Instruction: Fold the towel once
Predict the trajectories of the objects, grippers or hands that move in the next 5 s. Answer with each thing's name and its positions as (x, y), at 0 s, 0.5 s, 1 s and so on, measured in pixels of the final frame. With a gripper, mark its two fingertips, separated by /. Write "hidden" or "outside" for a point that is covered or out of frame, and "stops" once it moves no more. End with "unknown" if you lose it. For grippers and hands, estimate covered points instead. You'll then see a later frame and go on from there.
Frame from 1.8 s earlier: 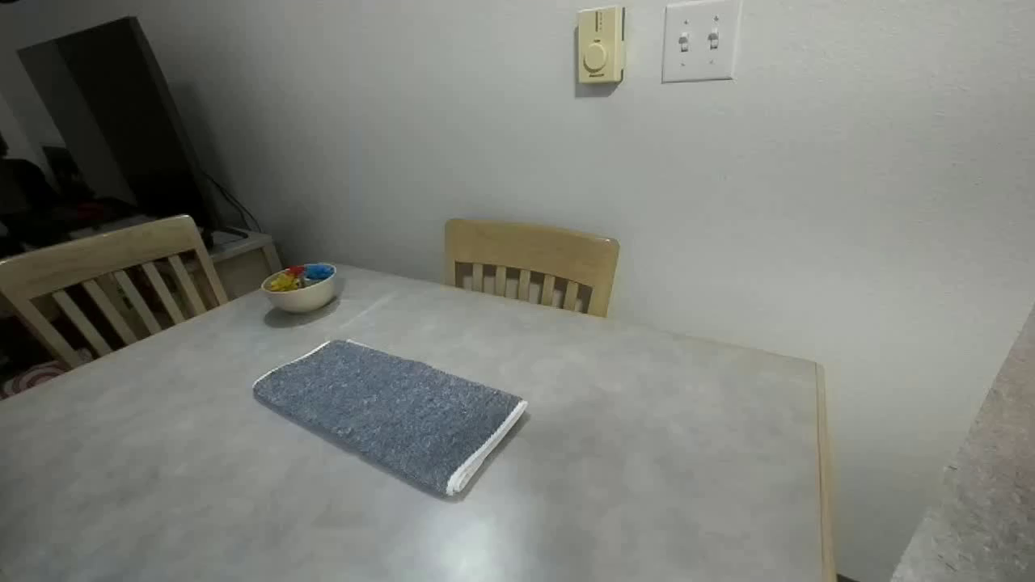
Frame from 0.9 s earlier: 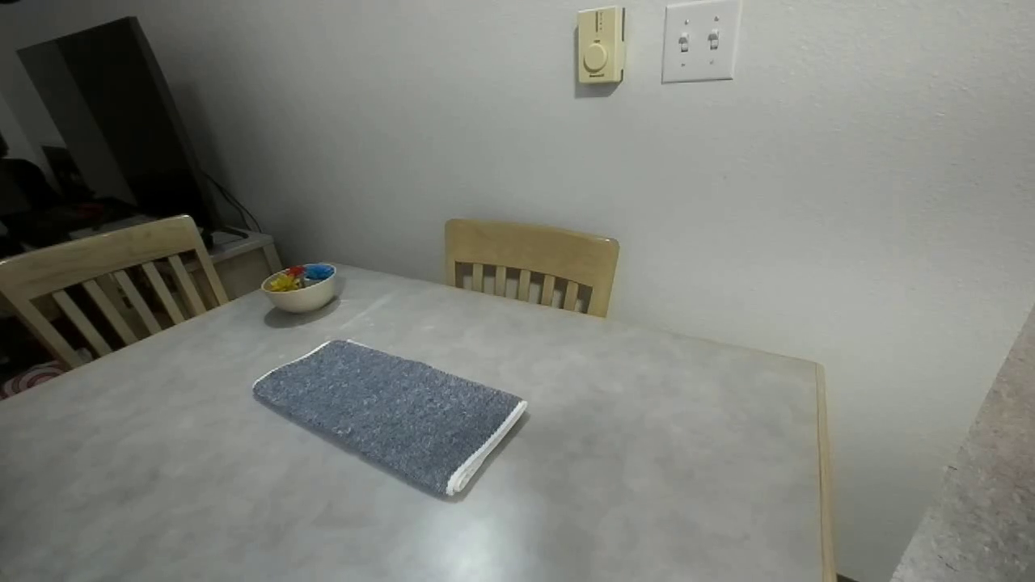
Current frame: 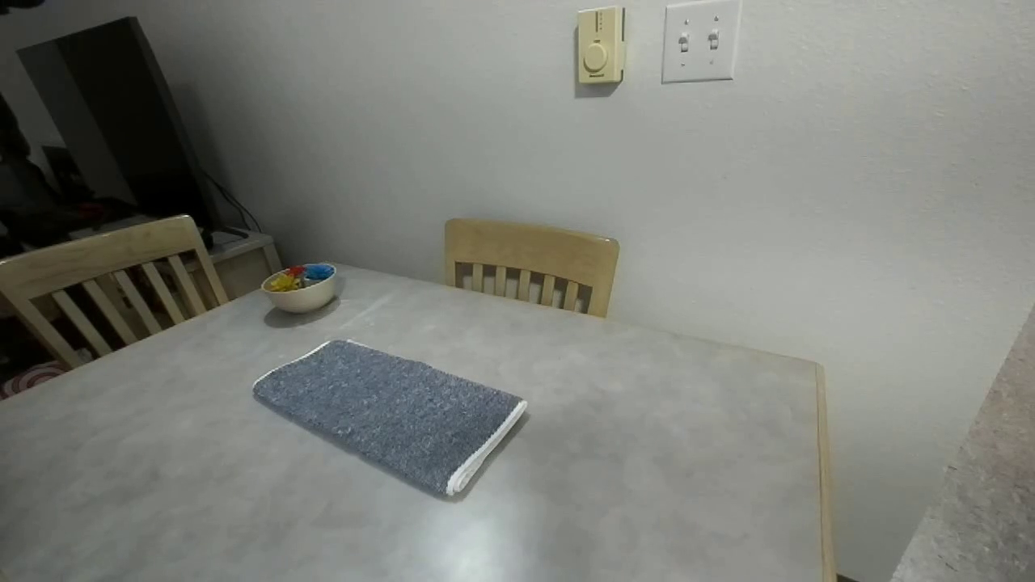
gripper: (13, 194)/(35, 201) (110, 229)/(106, 230) (142, 254)/(128, 254) (163, 248)/(145, 251) (231, 268)/(199, 284) (266, 257)/(226, 271) (284, 287)/(236, 281) (266, 298)/(220, 288) (285, 319)/(248, 309) (291, 341)/(261, 331) (291, 344)/(261, 335)

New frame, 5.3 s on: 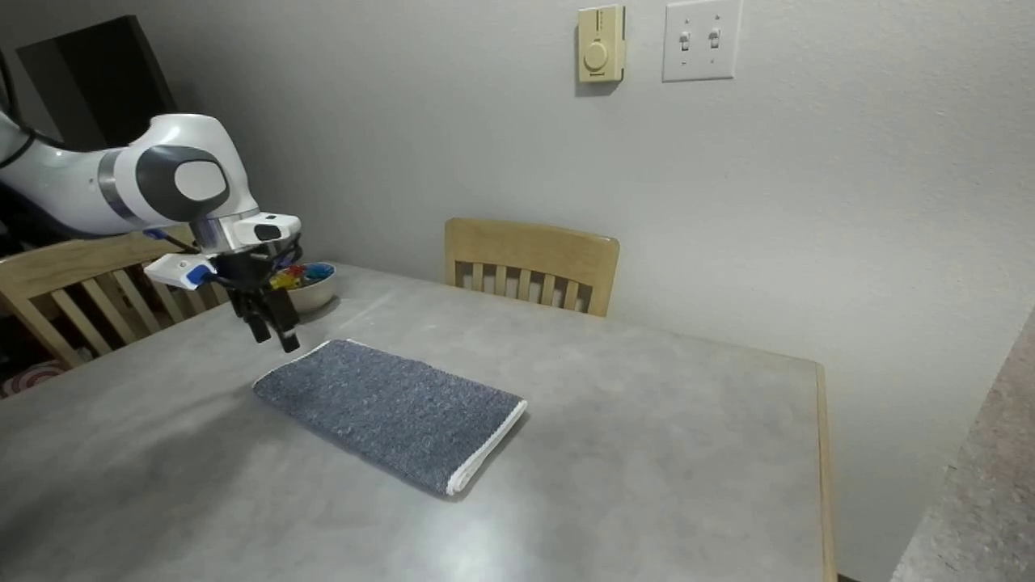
blue-gray and white towel: (391, 411) (391, 411) (391, 411) (391, 411) (391, 411) (392, 411) (388, 408) (379, 404) (370, 399) (355, 389) (344, 379)
gripper: (293, 348)/(266, 340) (301, 364)/(275, 363) (315, 358)/(288, 360) (321, 356)/(296, 358) (317, 359)/(296, 360) (312, 362)/(304, 362) (317, 363)/(316, 363) (302, 362)/(300, 362) (290, 342)/(287, 343) (279, 312)/(276, 313) (271, 284)/(268, 286)

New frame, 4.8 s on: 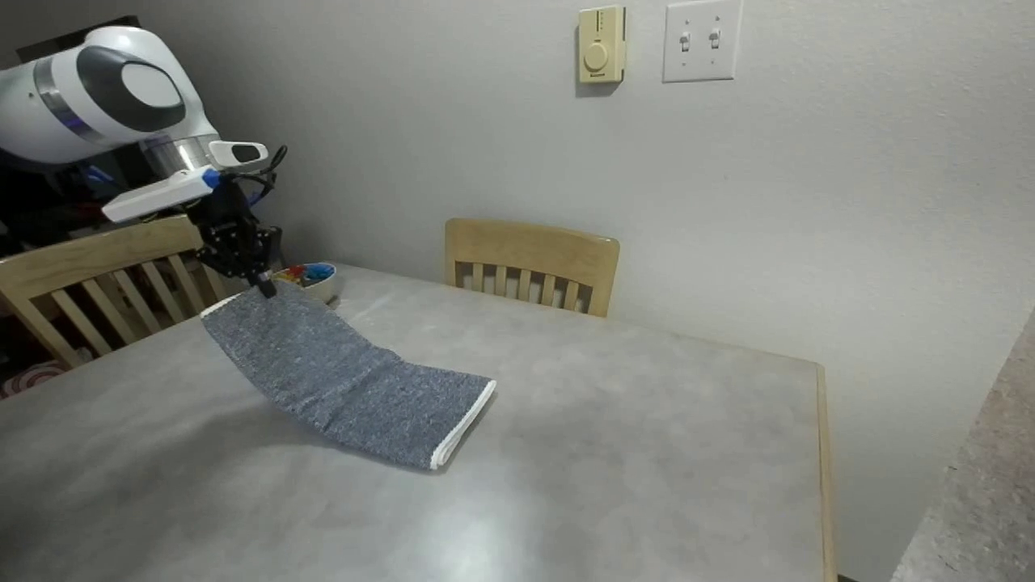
blue-gray and white towel: (343, 382) (345, 375) (350, 374) (375, 413) (388, 420) (386, 425) (401, 428) (426, 434) (442, 439) (445, 439) (449, 432)
gripper: (271, 294)/(268, 295) (285, 266)/(281, 268) (318, 250)/(313, 251) (365, 322)/(360, 323) (389, 350)/(384, 351) (365, 347)/(360, 347) (372, 338)/(368, 339) (414, 332)/(409, 333) (424, 384)/(420, 383) (465, 358)/(461, 358) (452, 338)/(449, 337)

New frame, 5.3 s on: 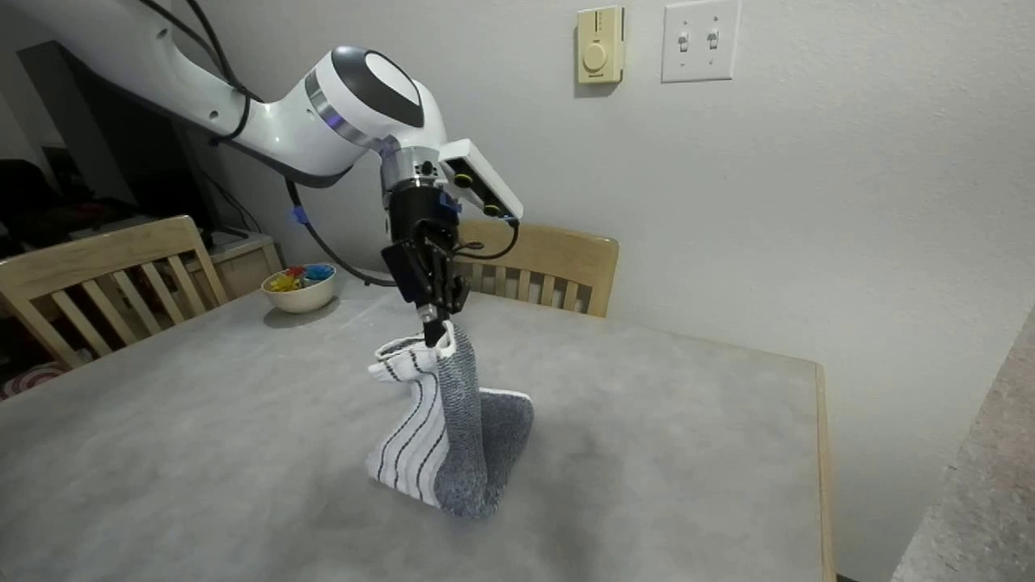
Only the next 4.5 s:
blue-gray and white towel: (451, 428) (456, 419) (457, 417) (452, 421) (452, 430) (457, 442) (464, 448) stops
gripper: (441, 346)/(438, 345) (449, 345)/(447, 342) (448, 340)/(446, 337) (432, 347)/(431, 345) (429, 369)/(428, 367) (423, 383)/(420, 376) (412, 360)/(396, 338) (387, 312)/(345, 297) (351, 273)/(281, 274) (331, 272)/(253, 283)

